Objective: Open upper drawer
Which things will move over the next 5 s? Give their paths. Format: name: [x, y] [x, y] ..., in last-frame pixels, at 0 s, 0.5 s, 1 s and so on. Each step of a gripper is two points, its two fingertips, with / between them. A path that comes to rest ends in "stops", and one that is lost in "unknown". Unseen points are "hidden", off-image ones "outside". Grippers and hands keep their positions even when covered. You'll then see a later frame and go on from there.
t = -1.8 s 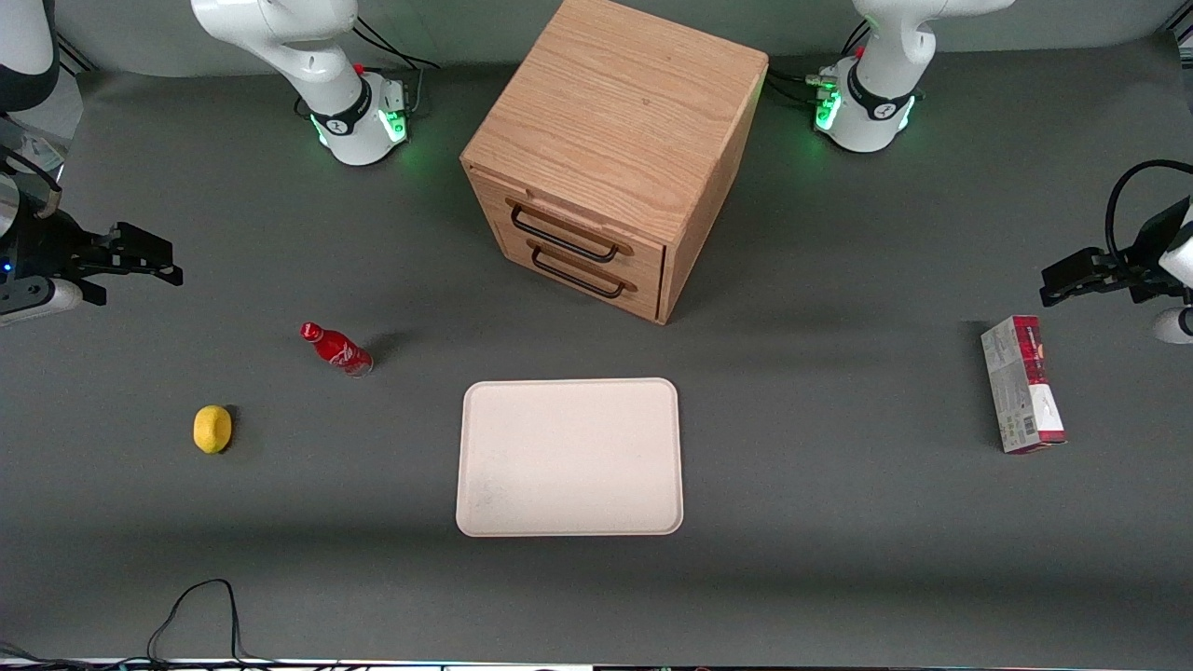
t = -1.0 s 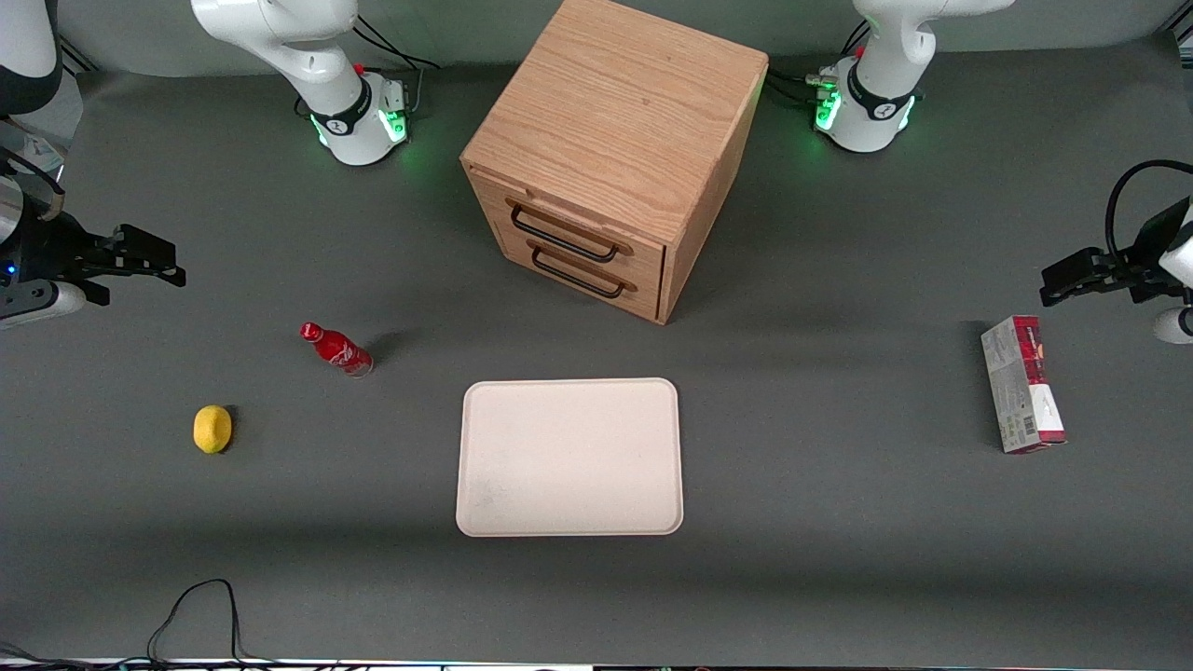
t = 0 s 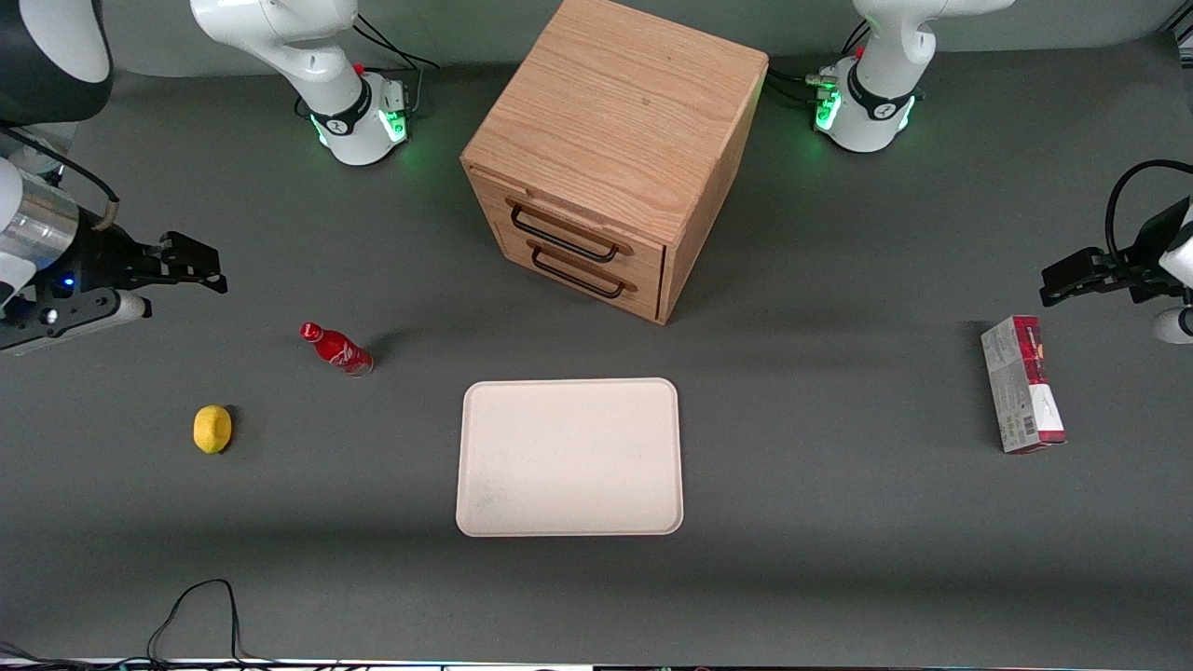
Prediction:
gripper: [156, 310]/[225, 287] [257, 310]/[321, 277] [335, 316]/[392, 273] [427, 319]/[465, 262] [486, 307]/[514, 247] [516, 299]/[539, 241] [534, 292]/[554, 235] [541, 290]/[561, 235] [542, 292]/[562, 237] [542, 295]/[562, 241] [536, 311]/[556, 257]

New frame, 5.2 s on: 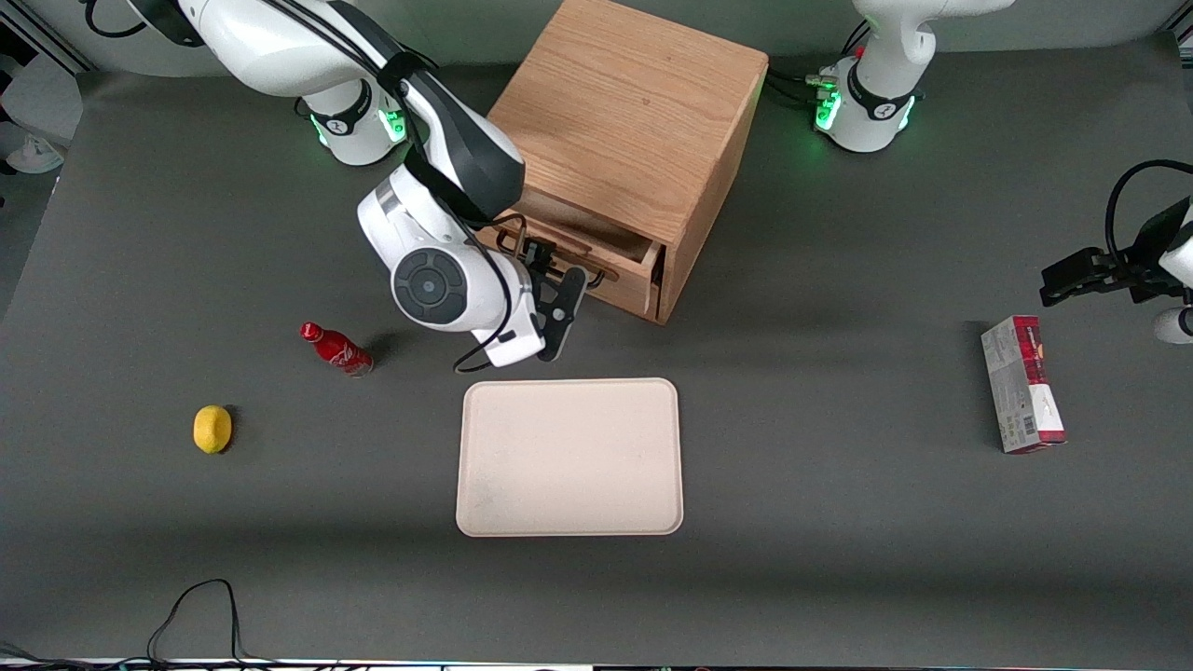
wooden upper drawer with black handle: [593, 181] [587, 192] [582, 201] [575, 214] [571, 220] [564, 234] [556, 249] [548, 263] [542, 276] [537, 285] [532, 294]
gripper: [529, 318]/[549, 265] [522, 327]/[543, 273] [513, 336]/[535, 282] [501, 352]/[524, 298] [502, 363]/[525, 309] [495, 379]/[519, 324] [481, 394]/[507, 340] [470, 410]/[498, 357] [461, 424]/[492, 371] [451, 441]/[484, 389] [446, 451]/[480, 399]

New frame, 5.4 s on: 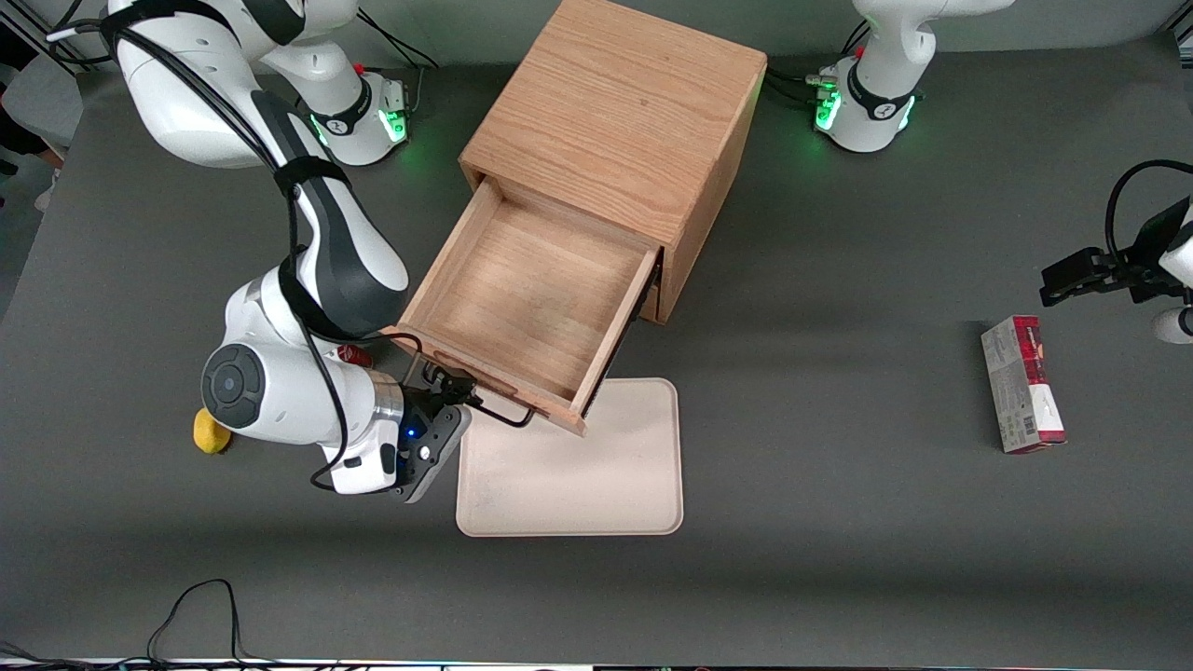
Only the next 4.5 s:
gripper: [443, 454]/[477, 403] [443, 454]/[477, 402] [436, 448]/[471, 394] [402, 423]/[437, 367] [263, 385]/[316, 337] [206, 326]/[270, 304] [163, 318]/[229, 307] [138, 289]/[207, 277] [124, 282]/[193, 272] unknown

